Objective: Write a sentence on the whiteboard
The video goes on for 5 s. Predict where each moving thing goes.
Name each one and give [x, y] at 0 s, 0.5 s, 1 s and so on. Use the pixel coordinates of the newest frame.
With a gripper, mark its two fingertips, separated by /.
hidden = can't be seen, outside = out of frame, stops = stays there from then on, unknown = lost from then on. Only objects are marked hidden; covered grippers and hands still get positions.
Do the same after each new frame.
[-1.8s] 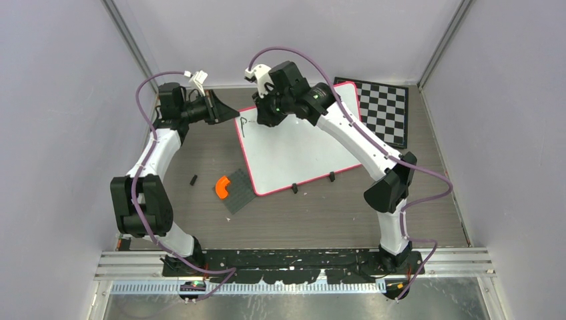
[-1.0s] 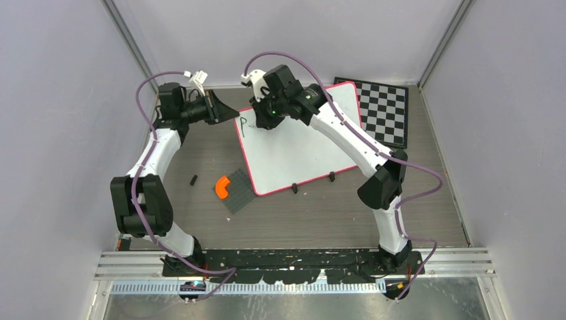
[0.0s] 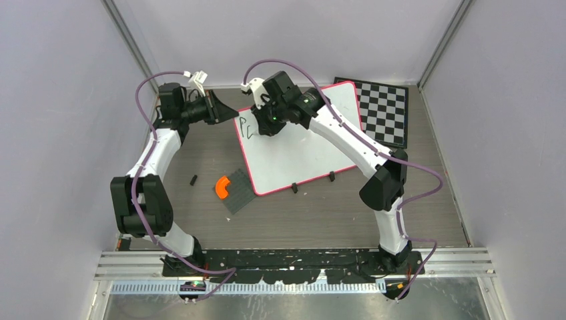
whiteboard marker: [262, 133] [263, 121] [263, 126] [267, 128] [277, 116] [279, 119] [275, 133] [275, 130] [273, 129] [273, 132] [274, 136]
robot's right gripper: [262, 131]/[264, 130] [261, 120]/[263, 118] [260, 125]/[261, 124] [265, 125]/[266, 123] [287, 109]/[288, 108] [281, 119]/[283, 118] [273, 133]/[274, 131] [275, 128]/[277, 127] [272, 127]/[274, 125] [272, 132]/[274, 130] [274, 134]/[276, 133]

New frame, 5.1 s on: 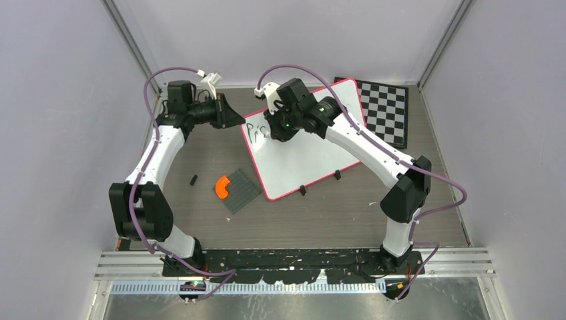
whiteboard marker: [274, 137] [278, 134] [279, 127] [279, 132] [279, 129] [277, 128] [278, 128] [282, 128] [282, 130] [284, 127] [284, 123]
robot's right gripper: [273, 136]/[275, 135] [278, 134]/[279, 132] [278, 125]/[279, 124] [279, 133]/[281, 131] [279, 133]/[281, 131] [276, 125]/[278, 124] [277, 126]/[279, 124] [282, 127]/[284, 126] [282, 128]/[283, 127] [285, 126]/[287, 124] [283, 121]/[285, 119]

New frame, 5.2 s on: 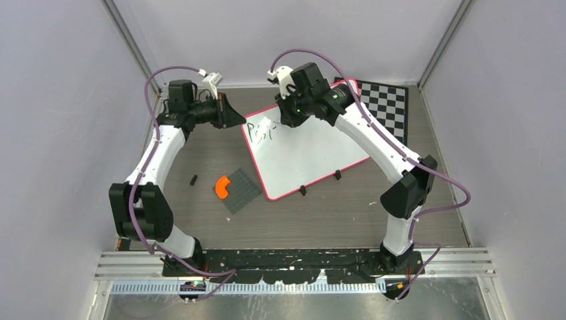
whiteboard marker: [284, 122] [285, 133] [288, 129] [288, 124] [288, 124] [289, 125] [290, 128] [290, 133] [293, 127] stops
robot's right gripper: [283, 122]/[285, 120] [285, 133]/[287, 131] [288, 126]/[290, 124] [288, 121]/[289, 120] [288, 122]/[290, 120] [289, 124]/[290, 122] [290, 128]/[291, 126] [289, 134]/[291, 133] [296, 124]/[297, 123] stops

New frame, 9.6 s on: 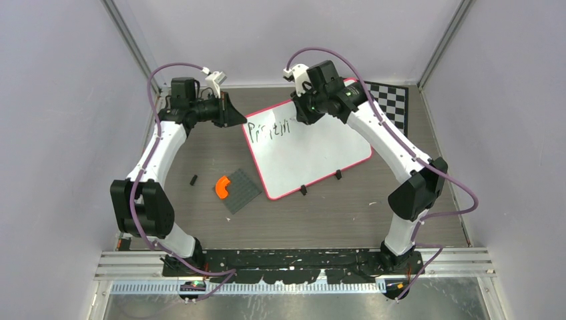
whiteboard marker: [300, 120] [303, 118] [302, 116] [303, 115] [307, 115] [311, 115] [312, 115] [310, 117] [310, 117] [312, 111] [311, 119]
robot's right gripper: [299, 119]/[301, 117] [303, 117]/[305, 116] [303, 115]/[304, 113] [302, 117]/[304, 116] [305, 124]/[307, 123] [307, 117]/[309, 116] [312, 114]/[314, 113] [308, 116]/[309, 115] [309, 120]/[310, 119] [311, 109]/[313, 107] [312, 119]/[314, 118]

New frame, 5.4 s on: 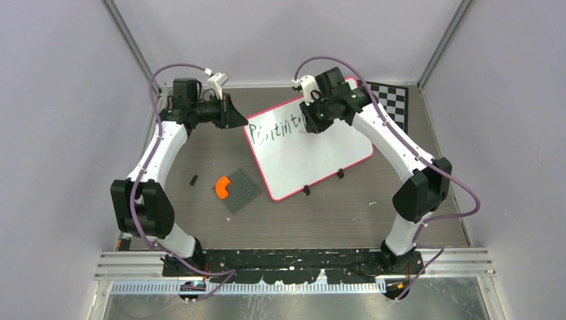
whiteboard marker: [310, 130] [318, 118] [325, 113] [327, 113] [324, 113] [325, 114] [325, 111] [325, 104] [324, 106] stops
robot's right gripper: [308, 130]/[310, 129] [311, 120]/[312, 119] [332, 115]/[334, 114] [325, 113]/[327, 112] [324, 110]/[325, 109] [325, 117]/[327, 116] [325, 114]/[327, 113] [322, 101]/[324, 100] [322, 105]/[324, 104] [324, 106]/[326, 105] [326, 111]/[328, 110]

